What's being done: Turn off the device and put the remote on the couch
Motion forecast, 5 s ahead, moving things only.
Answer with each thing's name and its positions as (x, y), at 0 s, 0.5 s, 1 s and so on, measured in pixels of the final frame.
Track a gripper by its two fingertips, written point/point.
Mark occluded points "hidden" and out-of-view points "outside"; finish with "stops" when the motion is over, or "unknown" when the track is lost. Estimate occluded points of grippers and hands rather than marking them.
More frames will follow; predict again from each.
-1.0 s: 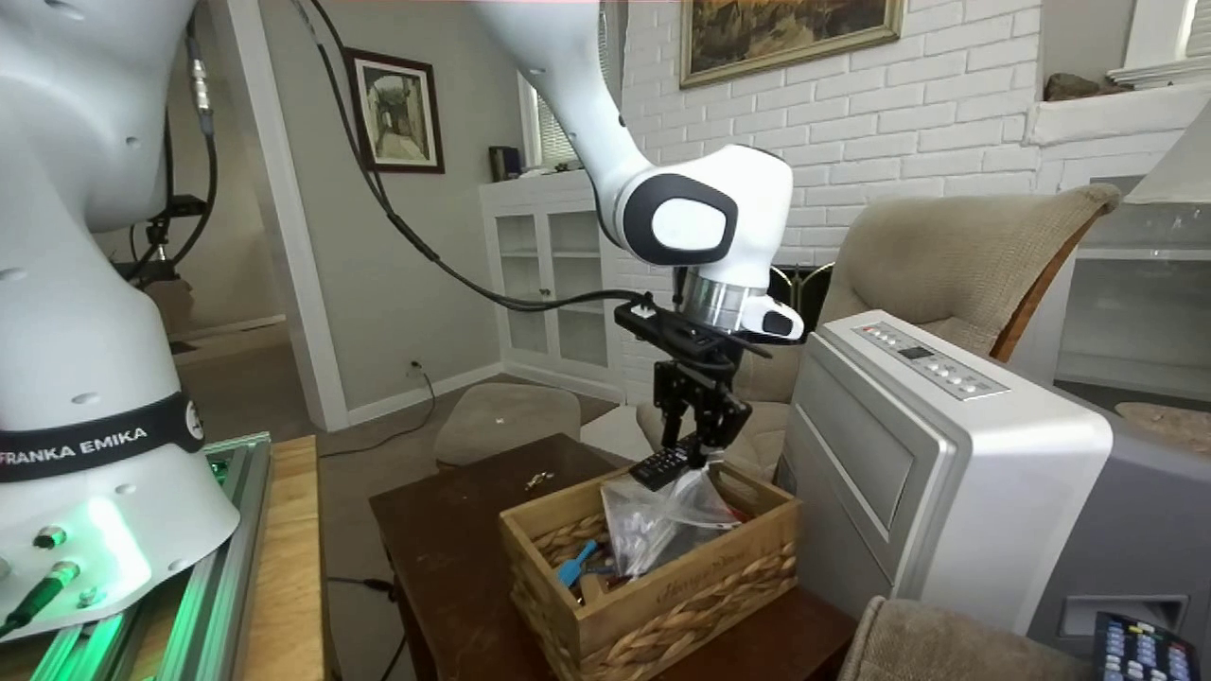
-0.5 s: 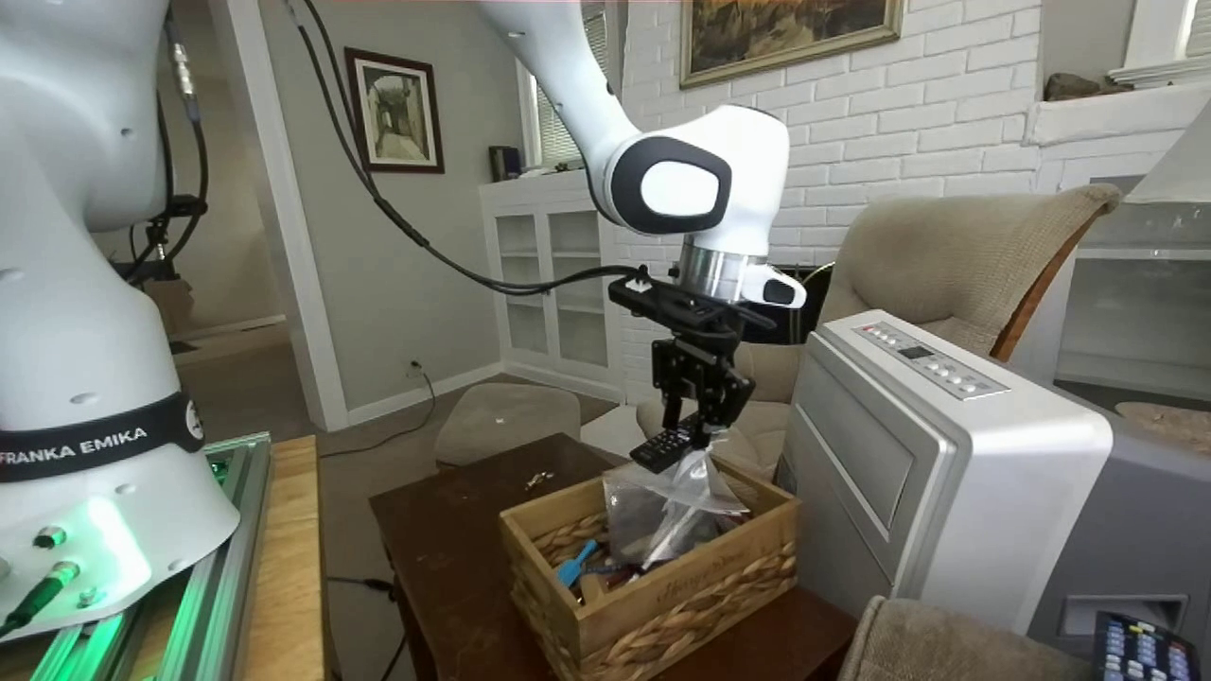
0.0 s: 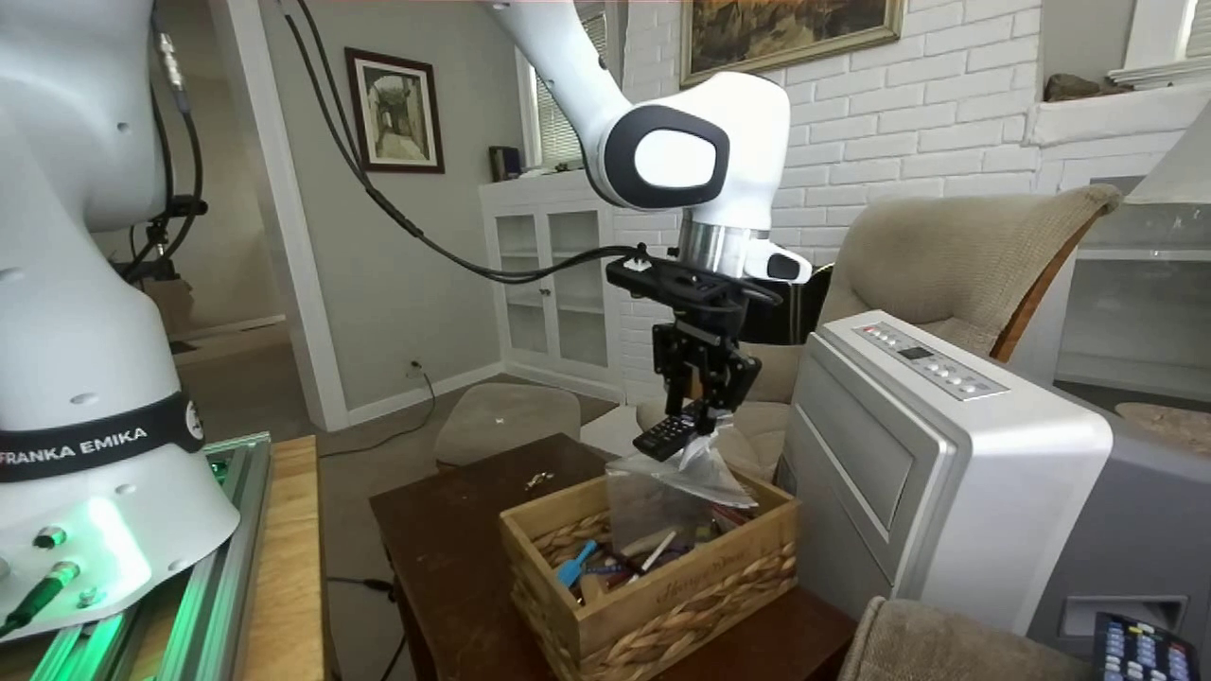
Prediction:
black remote control: (674, 433) (678, 428) (703, 414) (753, 400) (813, 390) (865, 428) (928, 479) (957, 513) (956, 555) (948, 604) (943, 638)
clear plastic bag: (670, 499) (676, 493) (703, 481) (753, 473) (810, 482) (857, 528) (898, 567) (916, 583) (917, 611) (910, 640) (901, 657)
gripper: (705, 433)/(676, 416) (707, 430)/(678, 413) (738, 415)/(706, 396) (799, 399)/(758, 381) (858, 386)/(806, 371) (910, 422)/(847, 404) (982, 486)/(906, 465) (1008, 517)/(931, 496) (1004, 560)/(929, 537) (997, 618)/(920, 587) (991, 662)/(913, 625)

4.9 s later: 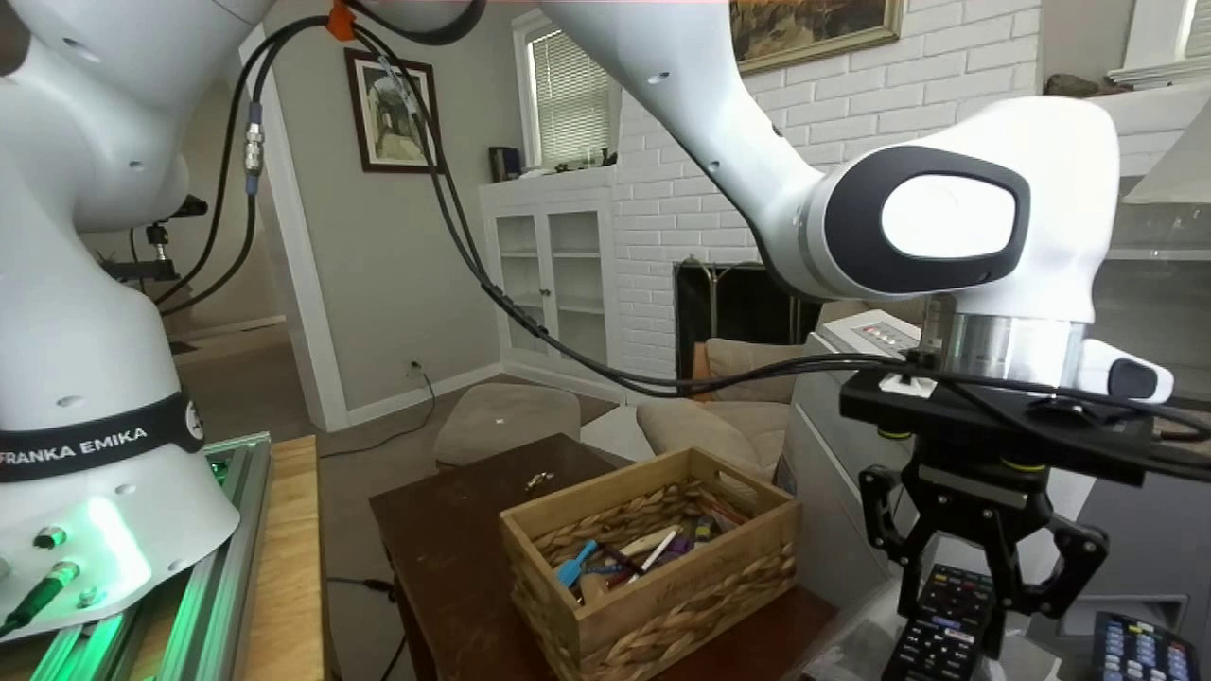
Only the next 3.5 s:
black remote control: (940, 636) (949, 644) (968, 644) (990, 646) (999, 647) stops
gripper: (991, 653)/(914, 618) (994, 672)/(915, 634) (1018, 667)/(937, 630) (1036, 668)/(953, 631) outside/(976, 624) outside/(979, 610) (1058, 488)/(924, 439) (991, 348)/(879, 325)

